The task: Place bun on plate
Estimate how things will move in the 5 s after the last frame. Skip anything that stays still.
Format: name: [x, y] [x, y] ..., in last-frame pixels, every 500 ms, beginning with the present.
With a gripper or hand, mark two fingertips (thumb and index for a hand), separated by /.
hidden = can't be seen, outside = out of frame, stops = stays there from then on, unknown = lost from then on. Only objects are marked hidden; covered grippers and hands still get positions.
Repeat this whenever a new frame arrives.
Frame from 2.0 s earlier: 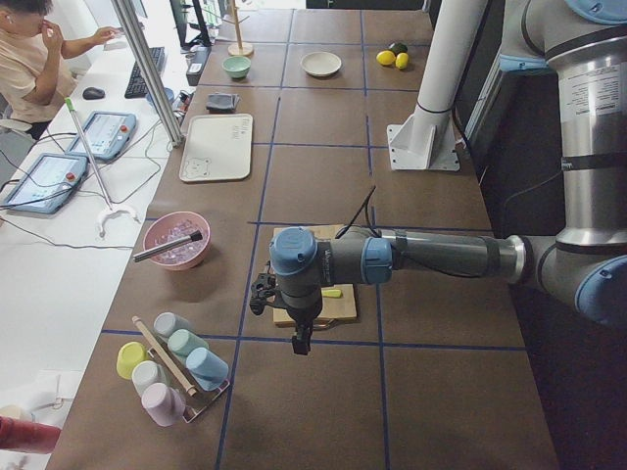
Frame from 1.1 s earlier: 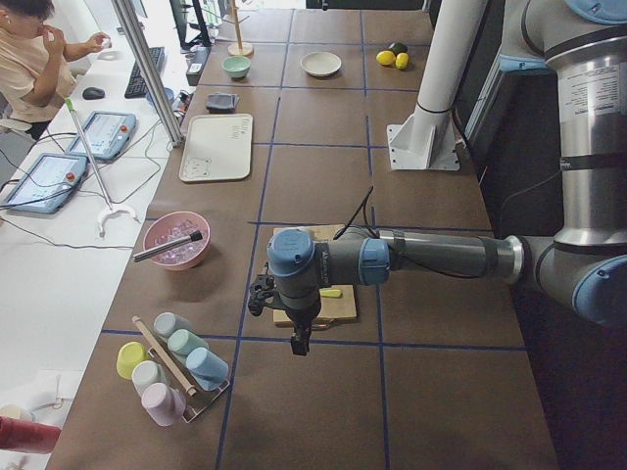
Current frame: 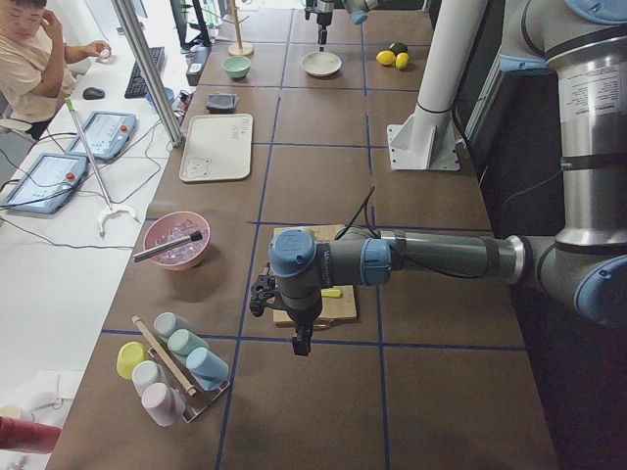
cream round plate: [320, 64] [320, 64] [320, 64] [320, 65] [319, 74] [313, 100] [308, 127] [309, 136] [313, 139] stops
hand on the left: [43, 23]/[45, 13] [62, 35]/[61, 27] [77, 44]/[76, 38] [84, 48]/[87, 43] [90, 50]/[95, 47] [92, 52]/[97, 50] [94, 54]/[99, 52] [91, 57]/[97, 56] [87, 61]/[94, 61] stops
hand on the right: [102, 55]/[111, 49] [98, 53]/[107, 47] [95, 51]/[104, 45] [93, 49]/[100, 44] [92, 47]/[98, 45] [92, 49]/[98, 46] [91, 50]/[99, 48] [91, 51]/[99, 49] [90, 53]/[99, 51] stops
robot's right gripper: [323, 49]/[322, 42] [325, 54]/[323, 47] [324, 54]/[324, 52] [323, 53]/[323, 52] [315, 55]/[315, 55] [302, 82]/[302, 82] [309, 114]/[310, 114] [319, 126]/[319, 126] [314, 122]/[317, 113] [316, 78]/[314, 65] [322, 33]/[317, 23]

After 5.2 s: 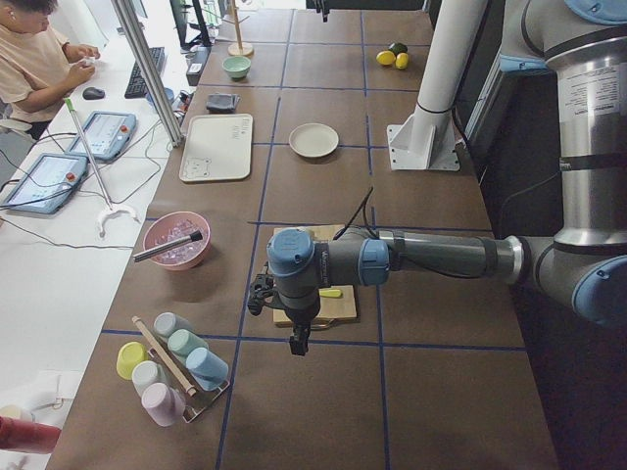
small white bun: [305, 235] hidden hidden hidden [305, 235] [305, 235] [305, 235] [304, 231] [299, 214] [300, 190] [307, 161]
hand on the right: [89, 56]/[98, 56] [90, 56]/[98, 58] [90, 57]/[98, 61] [91, 57]/[99, 61] [93, 57]/[100, 61] [68, 30]/[74, 24] [51, 15]/[55, 4] [46, 14]/[49, 5] [53, 18]/[54, 10] [56, 22]/[55, 14] [54, 25]/[53, 17]
robot's left gripper: [304, 349]/[312, 314] [302, 345]/[310, 311] [266, 319]/[280, 287] [273, 276]/[287, 247] [288, 247]/[296, 223] [300, 240]/[307, 219] [304, 244]/[310, 224] [306, 239]/[309, 230] [303, 224]/[304, 220] [300, 189]/[301, 185] [311, 148]/[311, 145]
robot's right gripper: [327, 20]/[321, 11] [336, 7]/outside [336, 1]/outside stops

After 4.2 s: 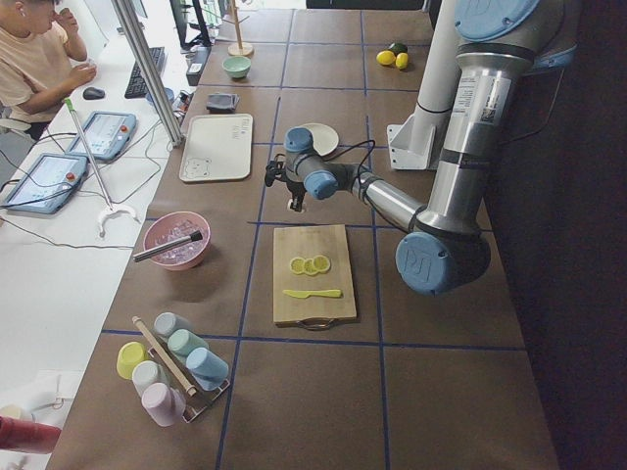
small white bun: [297, 205] [304, 175] [311, 146] [312, 141] hidden hidden hidden [312, 143] stops
hand on the right: [57, 20]/[56, 13] [55, 23]/[54, 16] [52, 27]/[52, 19] [53, 28]/[51, 20] [62, 36]/[62, 30] [78, 49]/[82, 48] [92, 61]/[100, 65] stops
robot's left gripper: [299, 209]/[300, 205] [308, 166]/[308, 162] [312, 142]/[312, 139] [314, 146]/[312, 136] [313, 146]/[312, 131] [310, 178]/[317, 161] [293, 242]/[305, 218] [290, 334]/[301, 301] [295, 372]/[302, 334] stops

